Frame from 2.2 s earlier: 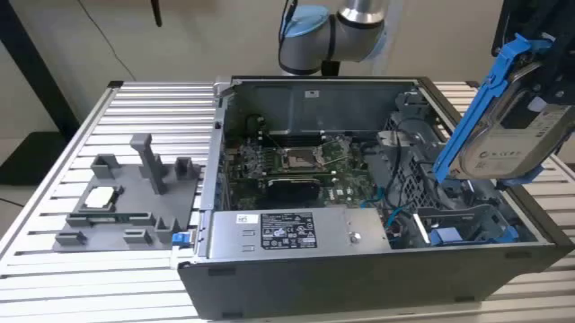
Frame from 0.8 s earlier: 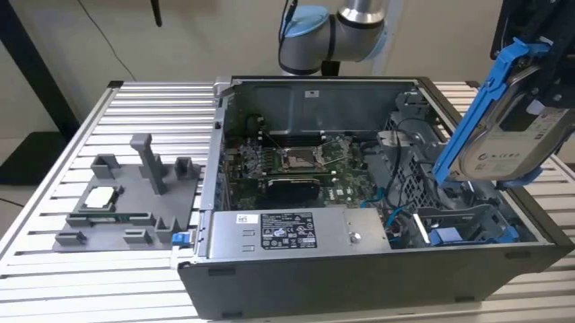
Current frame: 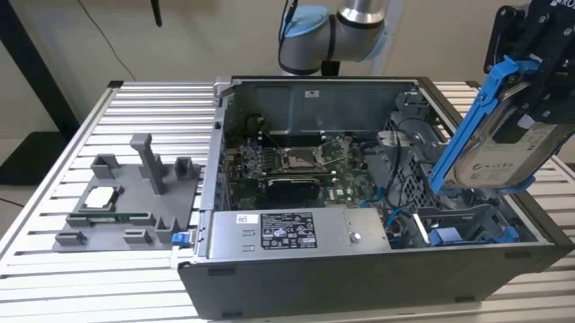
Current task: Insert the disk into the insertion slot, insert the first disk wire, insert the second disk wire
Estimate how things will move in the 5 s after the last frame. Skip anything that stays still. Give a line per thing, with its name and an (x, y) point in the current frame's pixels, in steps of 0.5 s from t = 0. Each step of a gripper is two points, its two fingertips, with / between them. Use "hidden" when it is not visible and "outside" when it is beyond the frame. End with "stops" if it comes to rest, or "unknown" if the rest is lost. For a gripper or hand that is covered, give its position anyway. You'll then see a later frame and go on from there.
hard disk in blue caddy: (505, 135) (501, 141) (498, 146) (495, 151) (494, 155) (492, 160) (490, 165) (487, 170) (485, 174) (483, 178) (481, 182)
gripper: (490, 124)/(504, 138) (487, 130)/(500, 145) (484, 135)/(497, 149) (482, 139)/(494, 154) (480, 143)/(493, 158) (479, 148)/(491, 162) (477, 152)/(490, 167) (475, 157)/(487, 172) (473, 161)/(485, 176) (472, 165)/(483, 180) (471, 168)/(482, 183)

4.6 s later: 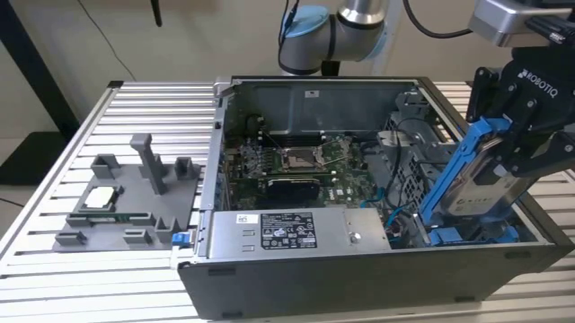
hard disk in blue caddy: (482, 179) (481, 182) (479, 186) (477, 190) (474, 195) (469, 204) (457, 225) (448, 240) stops
gripper: (472, 166)/(483, 181) (471, 169)/(482, 184) (468, 172)/(479, 187) (465, 177)/(475, 192) (462, 182)/(472, 196) (459, 184)/(469, 199) (457, 178)/(473, 201) (458, 173)/(474, 197) (459, 164)/(474, 187) (464, 157)/(480, 181) (466, 156)/(481, 179)

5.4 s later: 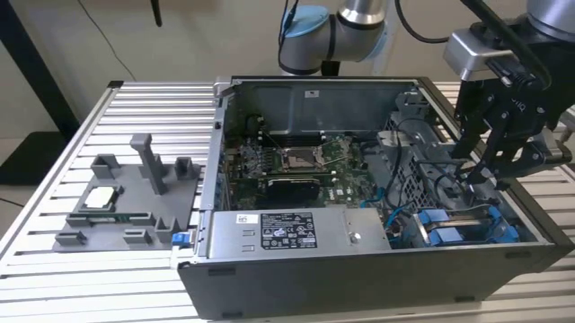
black disk wire: (440, 162) (440, 162) (441, 162) (442, 164) (444, 167) (444, 168) (445, 169) stops
gripper: (460, 157)/(475, 180) (457, 158)/(472, 180) (460, 162)/(469, 176) (464, 168)/(467, 174) (466, 173)/(471, 179) (467, 176)/(471, 182) (469, 178)/(473, 183) (469, 180)/(473, 186) (471, 183)/(475, 189) (472, 186)/(476, 191) (473, 189)/(477, 194)

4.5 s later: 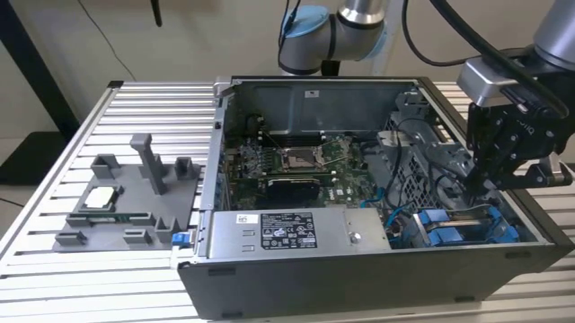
gripper: (472, 186)/(476, 191) (473, 189)/(477, 194) (473, 190)/(478, 196) (473, 190)/(478, 196) (474, 192)/(478, 198) (473, 194)/(477, 200) (474, 197)/(479, 202) (476, 199)/(480, 205) (476, 201)/(480, 206) stops

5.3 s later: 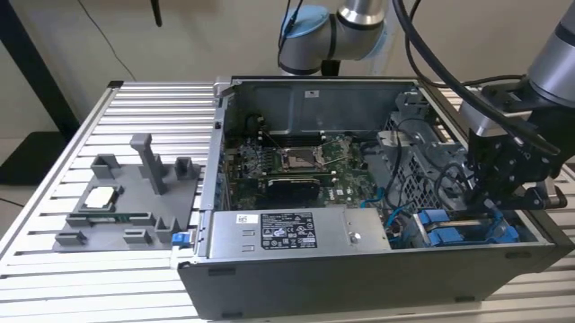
gripper: (474, 204)/(478, 210) (473, 206)/(477, 211) (473, 206)/(477, 212) (475, 199)/(483, 209) (480, 193)/(488, 203) (482, 188)/(490, 198) (482, 183)/(490, 193) (482, 179)/(490, 189) (491, 179)/(499, 189) (496, 178)/(504, 188) (502, 178)/(510, 188)

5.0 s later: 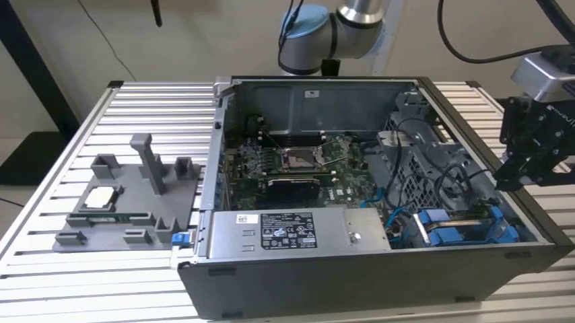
gripper: (502, 178)/(510, 188) (500, 178)/(508, 188) (501, 178)/(509, 188) (499, 178)/(507, 188) (500, 176)/(508, 187) (502, 176)/(510, 186) (502, 176)/(510, 186) (504, 179)/(507, 184) (502, 180)/(505, 183) (501, 178)/(503, 181) (495, 176)/(498, 179)

